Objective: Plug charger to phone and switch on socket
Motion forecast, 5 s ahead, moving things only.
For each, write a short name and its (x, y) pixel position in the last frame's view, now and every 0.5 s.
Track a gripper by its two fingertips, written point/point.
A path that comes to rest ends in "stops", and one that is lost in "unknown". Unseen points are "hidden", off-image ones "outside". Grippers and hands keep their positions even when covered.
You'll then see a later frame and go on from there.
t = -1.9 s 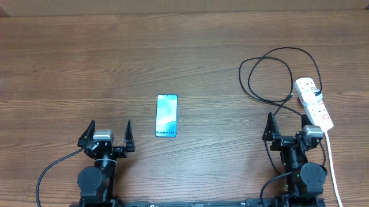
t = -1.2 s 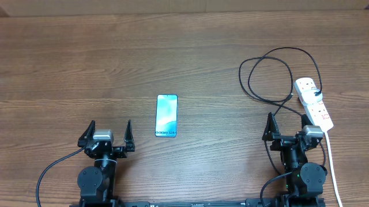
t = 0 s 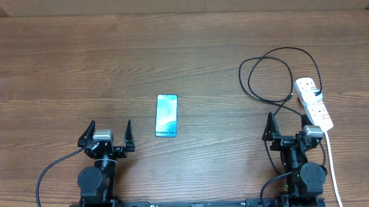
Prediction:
robot's left gripper: (94, 122)/(126, 121) (94, 122)/(126, 121) (92, 122)/(124, 121) (98, 122)/(130, 124) (96, 107)/(130, 110) (107, 95)/(138, 96) (137, 96)/(167, 100) (142, 100)/(170, 102) (144, 109)/(171, 111) (150, 108)/(177, 113) (150, 107)/(177, 111)

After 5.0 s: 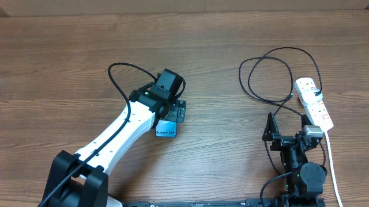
blue-screen Galaxy phone: (167, 116) (167, 116) (167, 116) (167, 116) (167, 116) (167, 116) (168, 113) (168, 113) (170, 114) (171, 112) (172, 109)
robot's left gripper: (150, 107)/(177, 111) (151, 111)/(178, 113) (155, 120)/(181, 121) (155, 120)/(181, 121) (153, 118)/(178, 119) (155, 118)/(176, 119) (158, 115)/(175, 116) (159, 115)/(175, 116) (161, 119)/(177, 119) (163, 111)/(179, 111) (162, 113)/(180, 112)

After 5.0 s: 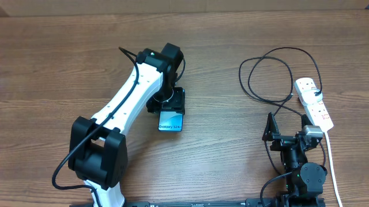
blue-screen Galaxy phone: (172, 109) (165, 104) (157, 100) (157, 99) (160, 95) (163, 93) (163, 93) (165, 94) (168, 96) stops
robot's left gripper: (162, 113)/(180, 112) (155, 109)/(174, 109) (147, 106)/(166, 105) (147, 106)/(166, 105) (150, 100)/(169, 98) (154, 97)/(172, 94) (154, 97)/(172, 94) (157, 99)/(175, 94) (160, 102)/(178, 95) stops
robot's right gripper: (272, 114)/(302, 116) (272, 114)/(302, 116) (272, 114)/(302, 116) (272, 114)/(302, 116) (272, 114)/(302, 116) (272, 114)/(302, 116) (272, 114)/(302, 116) (272, 114)/(302, 116) (272, 114)/(302, 116) (265, 116)/(295, 114) (243, 130)/(251, 127)

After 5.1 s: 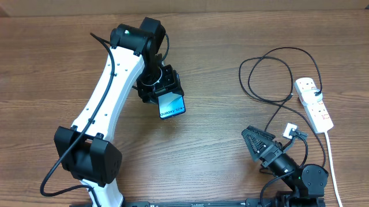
blue-screen Galaxy phone: (168, 96) (169, 94) (169, 91) (170, 89) (170, 88) (170, 88) (170, 87) (170, 87) (170, 87) (169, 87) (172, 85)
robot's left gripper: (161, 102)/(178, 95) (161, 101)/(179, 94) (163, 97)/(180, 89) (164, 95)/(180, 87) (164, 94)/(181, 86) (164, 94)/(181, 85) (165, 93)/(181, 84) (165, 93)/(181, 84) (165, 92)/(181, 83) (164, 92)/(181, 83) (161, 91)/(187, 77)
robot's right gripper: (244, 131)/(249, 127) (241, 128)/(242, 139) (218, 122)/(223, 130) (193, 110)/(203, 117) (177, 96)/(189, 102) (179, 93)/(187, 98) (178, 92)/(184, 98) (176, 90)/(180, 94) stops

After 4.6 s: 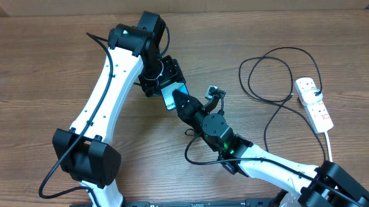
blue-screen Galaxy phone: (169, 87) (173, 84) (177, 82) (167, 94) (164, 97) (164, 96) (162, 96) (154, 89) (153, 93) (160, 105) (162, 107)
robot's left gripper: (163, 93)/(182, 82) (160, 87)/(186, 72) (97, 69)/(128, 52) (54, 118)/(87, 93) (130, 116)/(140, 94) (154, 108)/(159, 91) (158, 96)/(158, 93) (157, 87)/(157, 86) (140, 88)/(140, 88) (157, 101)/(157, 101) (160, 102)/(160, 102)
robot's right gripper: (176, 93)/(177, 94) (179, 93)/(180, 94) (185, 90)/(185, 90) (178, 99)/(178, 99) (177, 102)/(177, 102) (175, 101)/(175, 101) (172, 102)/(172, 102) (173, 94)/(172, 107) (184, 102)/(200, 114) (251, 92)/(273, 110) (277, 96)/(290, 110)

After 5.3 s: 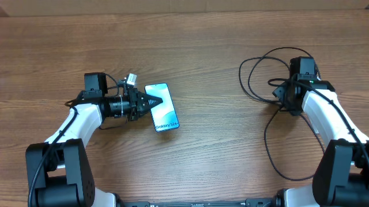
blue-screen Galaxy phone: (162, 107) (162, 107) (162, 107) (162, 107) (162, 107) (162, 107) (162, 106) (160, 90) (159, 77) (165, 72) (170, 73)
black charger cable: (283, 103) (283, 103) (283, 103) (283, 103) (283, 103) (282, 102) (281, 103) (273, 109) (264, 114) (260, 114) (258, 115)
robot's left gripper: (160, 102)/(160, 102) (160, 102)/(160, 102) (160, 102)/(160, 102) (160, 102)/(160, 102) (160, 102)/(160, 102) (160, 102)/(160, 102) (160, 102)/(160, 102) (160, 86)/(160, 85) (158, 71)/(158, 71) (162, 65)/(162, 64) (170, 69)/(170, 69)
robot's right gripper: (281, 94)/(292, 105) (279, 99)/(288, 108) (284, 96)/(292, 103) (284, 98)/(290, 103) (287, 104)/(287, 104) (295, 91)/(295, 91) (289, 94)/(289, 94) (244, 103)/(245, 103) (196, 124)/(197, 124) (191, 119)/(191, 119) (188, 123)/(188, 123)

